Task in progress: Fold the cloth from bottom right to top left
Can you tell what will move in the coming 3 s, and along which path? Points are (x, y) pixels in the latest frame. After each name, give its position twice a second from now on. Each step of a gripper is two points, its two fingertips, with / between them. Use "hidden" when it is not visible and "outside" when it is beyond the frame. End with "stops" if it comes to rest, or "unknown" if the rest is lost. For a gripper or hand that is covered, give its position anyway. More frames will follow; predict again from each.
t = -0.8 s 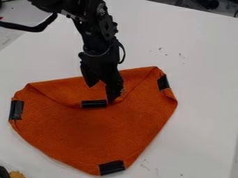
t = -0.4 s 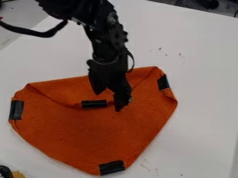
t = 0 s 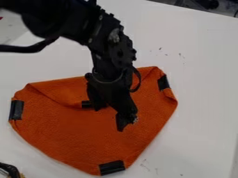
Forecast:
orange cloth with black tape: (95, 115) (95, 115) (95, 115) (95, 115) (96, 117) (97, 114) (97, 108)
black robot gripper: (120, 131)/(97, 111) (122, 160)/(94, 142) (124, 177)/(95, 162) (125, 176)/(100, 163) (118, 172)/(106, 167) (115, 151)/(109, 148) (115, 124)/(110, 121)

